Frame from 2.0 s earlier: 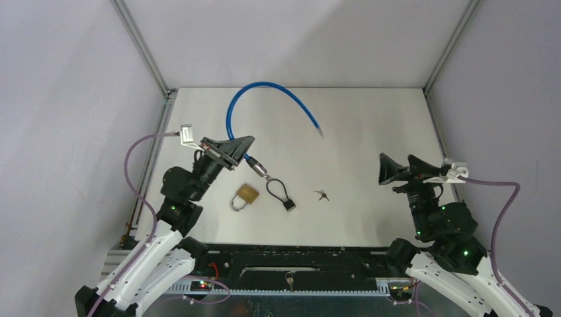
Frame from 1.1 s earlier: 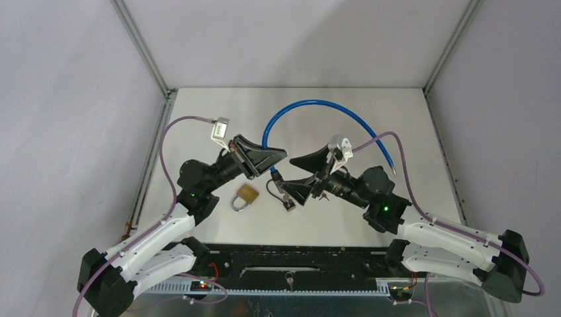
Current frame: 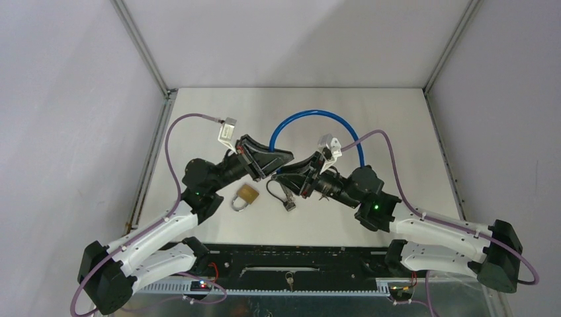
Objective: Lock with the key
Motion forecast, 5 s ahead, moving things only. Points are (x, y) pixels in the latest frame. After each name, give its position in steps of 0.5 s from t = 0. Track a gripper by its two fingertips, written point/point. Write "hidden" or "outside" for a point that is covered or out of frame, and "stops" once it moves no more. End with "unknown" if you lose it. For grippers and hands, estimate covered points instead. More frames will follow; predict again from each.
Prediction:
blue cable lock: (316, 146) (325, 164) (333, 178) (335, 179) (337, 181) (336, 182) (335, 182) (335, 183) (335, 184) (323, 179) (294, 168)
silver keys of the blue cable lock: (290, 201) (290, 194) (289, 188) (290, 190) (293, 193) (292, 193) (292, 194) (291, 196) (290, 199) (290, 203) (292, 211)
robot's left gripper: (292, 153)/(292, 155) (289, 148)/(292, 153) (293, 159)/(297, 168) (296, 161)/(301, 169) (303, 168)/(304, 169) (300, 162)/(306, 170) (304, 169)/(304, 169) (301, 169)/(301, 169) (288, 164)/(299, 170) (257, 152)/(266, 152) (249, 148)/(257, 148)
robot's right gripper: (275, 171)/(276, 169) (281, 168)/(284, 164) (282, 171)/(285, 167) (282, 175)/(285, 171) (286, 175)/(289, 171) (285, 177)/(288, 173) (284, 180)/(287, 175) (283, 182)/(286, 177) (282, 184)/(285, 179) (276, 196)/(278, 191) (271, 209)/(271, 203)

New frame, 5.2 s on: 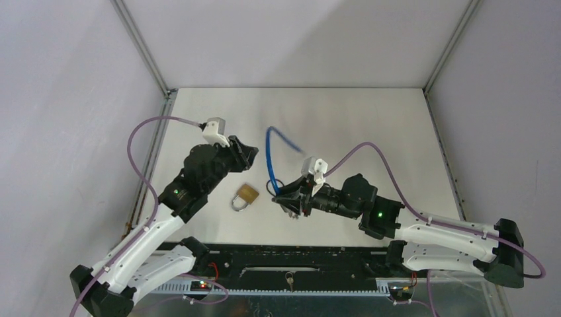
blue cable lock: (280, 162) (309, 169) (322, 186) (324, 188) (325, 187) (326, 186) (326, 185) (323, 184) (318, 182) (312, 182) (308, 183)
silver keys of the blue cable lock: (294, 215) (287, 207) (284, 206) (285, 206) (286, 206) (288, 206) (291, 206) (294, 208) (297, 212) (281, 220) (262, 224)
robot's left gripper: (248, 149)/(257, 149) (272, 154)/(280, 157) (281, 158)/(290, 164) (287, 164)/(295, 172) (290, 162)/(296, 168) (290, 163)/(299, 171) (298, 168)/(303, 171) (296, 166)/(300, 169) (294, 166)/(298, 169) (286, 177)/(288, 178) (286, 176)/(286, 176)
robot's right gripper: (273, 196)/(275, 190) (277, 184)/(280, 180) (276, 185)/(279, 181) (276, 186)/(279, 181) (279, 184)/(282, 179) (283, 184)/(286, 180) (285, 187)/(289, 182) (285, 188)/(288, 183) (286, 189)/(289, 184) (288, 177)/(288, 177) (296, 168)/(298, 165)

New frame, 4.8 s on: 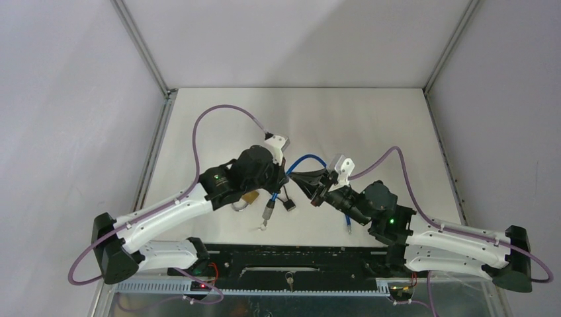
blue cable lock: (308, 185) (308, 181) (311, 176) (314, 170) (319, 167) (325, 166) (329, 166) (330, 166) (321, 160) (293, 141) (312, 148)
silver keys of the blue cable lock: (261, 227) (263, 220) (264, 218) (264, 217) (271, 214) (283, 211) (294, 204) (288, 205) (281, 204) (277, 184) (266, 179)
robot's left gripper: (286, 178)/(286, 178) (284, 170)/(284, 170) (287, 173)/(287, 173) (289, 176)/(289, 176) (282, 169)/(291, 178) (292, 176)/(302, 189) (300, 184)/(303, 187) (300, 180)/(304, 184) (301, 180)/(303, 182) (289, 150)/(291, 152) (273, 149)/(274, 152)
robot's right gripper: (290, 173)/(290, 173) (308, 160)/(318, 158) (301, 152)/(306, 158) (300, 154)/(300, 155) (310, 153)/(310, 153) (311, 154)/(311, 154) (314, 155)/(314, 155) (315, 154)/(315, 155) (315, 151)/(319, 156) (335, 155)/(342, 149) (336, 168)/(344, 157)

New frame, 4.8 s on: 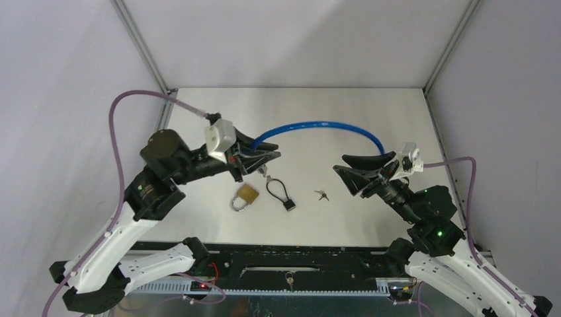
blue cable lock: (315, 144) (305, 157) (296, 171) (291, 157) (290, 154) (289, 157) (289, 157) (288, 157) (287, 155) (280, 149) (273, 145)
robot's left gripper: (279, 148)/(280, 150) (269, 151)/(270, 154) (265, 145)/(266, 148) (265, 144)/(266, 147) (265, 143)/(266, 146) (267, 143)/(268, 146) (264, 144)/(266, 146) (260, 143)/(262, 146) (260, 142)/(261, 145) (261, 144)/(262, 146) (269, 154)/(269, 156)
robot's right gripper: (334, 164)/(341, 155) (336, 193)/(341, 175) (353, 198)/(359, 176) (330, 192)/(336, 173) (345, 201)/(351, 180) (330, 199)/(336, 176) (329, 187)/(335, 174) (326, 188)/(329, 180) (325, 184)/(325, 184) (320, 173)/(320, 171) (300, 155)/(301, 152)

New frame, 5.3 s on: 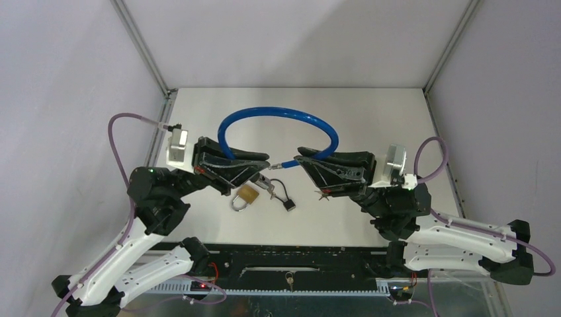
blue cable lock: (274, 143) (272, 143) (269, 143) (267, 144) (267, 144) (267, 145) (268, 146) (267, 146) (264, 147) (266, 148) (266, 141)
silver keys of the blue cable lock: (272, 193) (270, 193) (267, 193) (265, 193) (261, 193) (257, 193) (254, 192) (253, 192) (251, 192) (254, 192) (265, 193)
robot's right gripper: (299, 151)/(300, 149) (290, 156)/(291, 154) (283, 161)/(284, 158) (282, 154)/(283, 152) (284, 151)/(285, 149) (282, 159)/(283, 157) (276, 167)/(277, 164) (276, 165)/(277, 163) (273, 168)/(274, 165) (276, 171)/(277, 166) (278, 184)/(282, 170)

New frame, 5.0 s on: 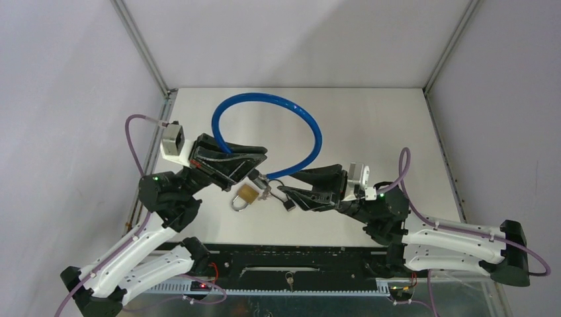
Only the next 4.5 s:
blue cable lock: (266, 140) (256, 147) (252, 151) (254, 152) (259, 150) (262, 150) (262, 152) (263, 151) (265, 139) (263, 140)
silver keys of the blue cable lock: (266, 194) (275, 198) (271, 200) (269, 198) (272, 199) (274, 199) (273, 200) (273, 196) (272, 188) (270, 181)
robot's left gripper: (265, 150)/(264, 152) (260, 155)/(259, 158) (257, 157)/(256, 160) (257, 157)/(256, 160) (259, 158)/(258, 161) (266, 158)/(265, 161) (266, 159)/(265, 161) (267, 158)/(266, 160) (267, 148)/(266, 151) (266, 143)/(266, 145)
robot's right gripper: (279, 184)/(283, 170) (279, 188)/(282, 179) (276, 191)/(279, 178) (271, 192)/(273, 180) (272, 193)/(273, 183) (272, 192)/(273, 184) (271, 193)/(272, 186) (272, 187)/(272, 187) (271, 181)/(271, 181) (269, 176)/(269, 176)

